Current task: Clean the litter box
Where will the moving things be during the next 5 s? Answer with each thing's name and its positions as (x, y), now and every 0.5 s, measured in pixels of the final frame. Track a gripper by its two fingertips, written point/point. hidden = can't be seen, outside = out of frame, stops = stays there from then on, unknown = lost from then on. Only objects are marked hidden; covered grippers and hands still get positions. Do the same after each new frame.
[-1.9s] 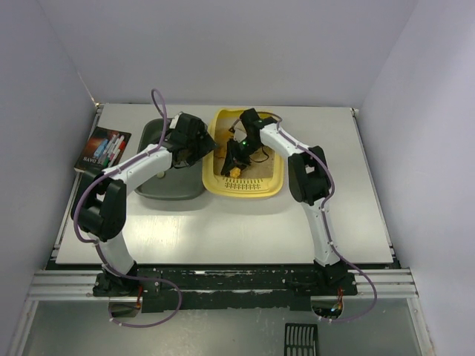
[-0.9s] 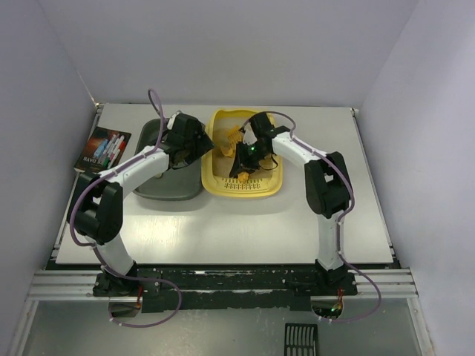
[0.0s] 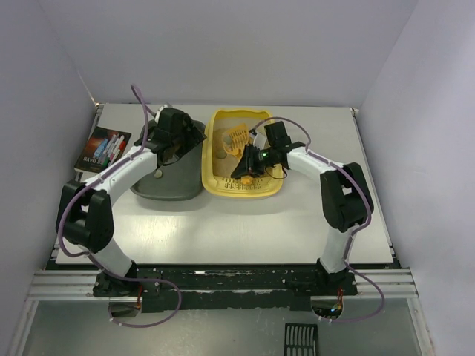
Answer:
orange litter scoop: (239, 149) (238, 152) (243, 146) (253, 139) (233, 144) (224, 153) (194, 142) (187, 153) (192, 152) (241, 152) (245, 153)
grey-green litter clump: (227, 139) (228, 141) (236, 135) (252, 136) (225, 139) (214, 149) (188, 145) (161, 171) (143, 186) stops
left gripper: (206, 136)/(195, 146) (187, 118)/(194, 134) (173, 116)/(182, 143) (163, 120)/(175, 151) (160, 122)/(172, 152) (154, 119)/(166, 150) (114, 90)/(127, 127) (100, 86)/(112, 125) (106, 94)/(119, 131) (160, 103)/(171, 133) (178, 117)/(178, 145)
right gripper: (232, 177)/(249, 175) (229, 180)/(243, 182) (230, 176)/(245, 180) (235, 171)/(250, 178) (221, 173)/(238, 173) (215, 182)/(232, 181) (193, 174)/(209, 170) (193, 187)/(206, 181) (199, 188)/(214, 181) (243, 181)/(257, 173) (242, 179)/(258, 172)

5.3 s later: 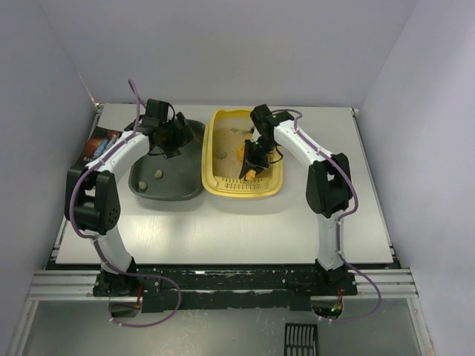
orange litter scoop: (246, 154) (243, 154) (236, 154) (229, 154) (223, 154) (225, 156) (230, 158) (236, 157) (246, 160) (250, 161) (246, 158)
grey-green litter clump: (220, 154) (220, 154) (219, 154) hidden hidden hidden (220, 153) (225, 153) (236, 153) (243, 152) (240, 148)
left gripper: (189, 126)/(180, 153) (197, 137)/(185, 156) (203, 143)/(187, 158) (210, 139)/(194, 153) (217, 133)/(202, 146) (219, 134)/(203, 146) (211, 126)/(193, 138) (188, 107)/(168, 121) (170, 116)/(161, 136) (147, 139)/(154, 171) (132, 146)/(138, 180)
right gripper: (240, 178)/(257, 171) (239, 178)/(254, 170) (233, 179)/(248, 170) (225, 178)/(242, 171) (218, 178)/(235, 172) (218, 180)/(236, 176) (222, 183)/(240, 181) (229, 185)/(248, 182) (239, 191)/(257, 188) (239, 192)/(257, 192) (232, 185)/(248, 188)

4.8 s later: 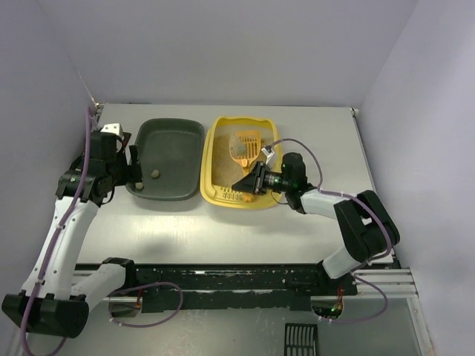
orange litter scoop: (246, 158) (246, 159) (248, 159) (249, 157) (247, 161) (245, 155) (251, 146) (257, 149) (256, 147) (250, 143) (234, 134)
grey-green litter clump: (240, 148) (240, 147) (242, 149) (242, 150) (239, 155) (237, 148) (244, 140) (252, 145) (251, 144) (244, 139) (227, 130)
left gripper: (136, 146)/(141, 180) (124, 147)/(131, 181) (125, 147)/(131, 182) (124, 148)/(130, 182) (121, 147)/(129, 181) stops
right gripper: (232, 187)/(249, 189) (231, 182)/(246, 186) (233, 186)/(248, 190) (235, 187)/(251, 191) (233, 186)/(248, 189) (231, 181)/(247, 184) (235, 177)/(252, 180) (248, 181)/(264, 183) (248, 181)/(265, 185) (238, 176)/(255, 181) (222, 169)/(239, 172)

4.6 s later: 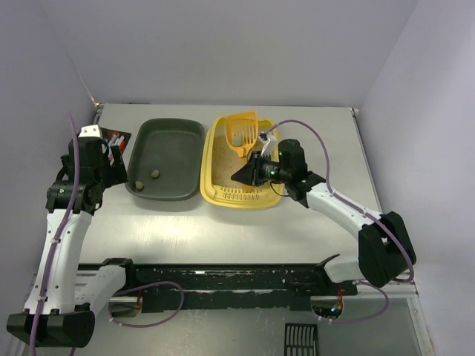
orange litter scoop: (243, 143) (230, 130) (218, 117) (200, 132) (185, 162) (186, 164) (214, 143) (242, 141) (243, 141) (238, 135) (263, 135)
grey-green litter clump: (237, 139) (224, 127) (210, 114) (194, 132) (183, 158) hidden (191, 188) stops
left gripper: (118, 147)/(126, 181) (118, 147)/(126, 181) (118, 147)/(126, 181) (114, 118)/(126, 155) (102, 85)/(120, 124) (88, 72)/(110, 112) (114, 64)/(130, 103) (157, 75)/(165, 108) (180, 72)/(185, 102) (205, 76)/(219, 101) (229, 88)/(237, 113)
right gripper: (232, 178)/(248, 180) (218, 166)/(235, 169) (205, 155)/(223, 157) (194, 167)/(212, 164) (190, 193)/(205, 185) (194, 200)/(209, 193) (218, 186)/(234, 181) (241, 180)/(257, 176) (238, 174)/(255, 171) (227, 165)/(245, 163) (246, 167)/(263, 168)

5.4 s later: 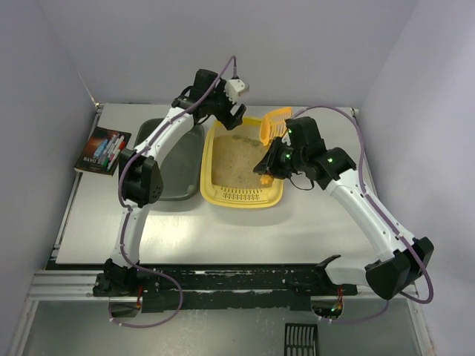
orange litter scoop: (272, 139) (272, 142) (270, 143) (270, 143) (273, 140) (267, 145) (259, 167) (257, 165) (258, 155) (257, 155) (252, 159)
yellow litter box: (242, 162) (242, 162) (242, 163) (242, 165) (245, 172) (252, 174) (256, 173) stops
grey-green litter clump: (255, 142) (255, 142) (255, 143) (253, 144) (249, 149) (242, 150) stops
left gripper: (244, 107)/(232, 128) (239, 113)/(223, 130) (235, 120)/(217, 133) (231, 120)/(215, 131) (222, 131)/(213, 140) (215, 149)/(206, 148) (217, 152)/(207, 151) (220, 129)/(217, 138) (223, 99)/(230, 120) (225, 89)/(236, 115) (223, 97)/(235, 123)
right gripper: (254, 171)/(271, 173) (253, 173)/(270, 176) (251, 174)/(269, 176) (252, 173)/(269, 175) (255, 172)/(271, 174) (252, 177)/(270, 178) (249, 194)/(267, 189) (250, 193)/(268, 186) (253, 185)/(269, 178) (256, 184)/(271, 176) (254, 187)/(267, 179)

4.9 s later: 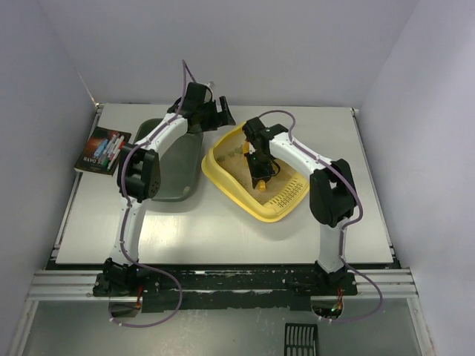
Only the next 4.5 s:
orange litter scoop: (252, 159) (253, 159) (251, 158) (250, 160) (249, 162) (254, 159) (259, 163) (264, 165) (264, 170) (264, 176)
grey-green litter clump: (239, 151) (239, 151) (238, 151) (237, 151) (235, 151) (241, 147) (249, 149) (255, 153) (255, 158) (256, 165)
left gripper: (223, 96)/(235, 123) (223, 98)/(235, 125) (222, 100)/(235, 128) (226, 103)/(239, 131) (229, 105)/(243, 134) (225, 101)/(239, 129) (205, 88)/(219, 118) (191, 100)/(197, 131) (177, 128)/(180, 161) (163, 148)/(165, 181)
right gripper: (254, 187)/(267, 179) (255, 185)/(267, 178) (250, 184)/(264, 177) (246, 185)/(262, 180) (243, 187)/(260, 184) (244, 184)/(261, 183) (246, 189)/(263, 190) (249, 194)/(265, 197) (247, 198)/(264, 202) (248, 202)/(263, 206)

